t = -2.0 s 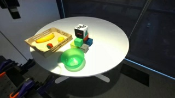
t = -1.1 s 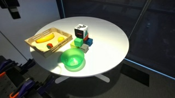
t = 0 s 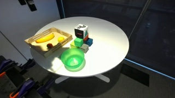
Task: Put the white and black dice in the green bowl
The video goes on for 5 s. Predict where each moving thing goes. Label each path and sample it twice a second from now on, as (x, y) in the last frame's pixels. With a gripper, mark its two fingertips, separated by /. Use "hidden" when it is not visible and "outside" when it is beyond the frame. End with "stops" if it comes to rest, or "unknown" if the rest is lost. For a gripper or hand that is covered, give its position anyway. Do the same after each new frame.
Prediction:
gripper: (34, 12)/(24, 6) (50, 10)/(42, 6) (64, 8)/(55, 7) (75, 8)/(64, 7) (83, 13)/(72, 11) (86, 18)/(75, 15) (87, 18)/(75, 15) (85, 20)/(74, 17) (85, 24)/(75, 21) (87, 25)/(76, 23) (87, 27)/(77, 25)

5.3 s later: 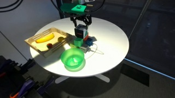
white and black dice: (81, 31) (81, 32) (81, 32) (79, 31) (77, 34) (74, 39) (71, 44) (71, 49) (71, 53) (71, 55) (73, 58)
gripper: (86, 29)/(76, 27) (85, 31)/(78, 29) (82, 31)/(79, 30) (80, 29)/(78, 29) (78, 31)/(76, 31) (75, 36)/(73, 35) (72, 42)/(70, 41) (71, 46)/(69, 45) (72, 50)/(70, 49) (74, 53)/(67, 49) (76, 53)/(65, 47)

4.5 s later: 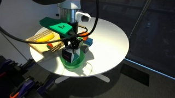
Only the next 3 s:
gripper: (74, 53)/(67, 49) (76, 53)/(65, 47) (75, 48)/(64, 42) (72, 37)/(62, 32) (67, 28)/(57, 23) (56, 22)/(45, 18) (45, 17)/(34, 13)

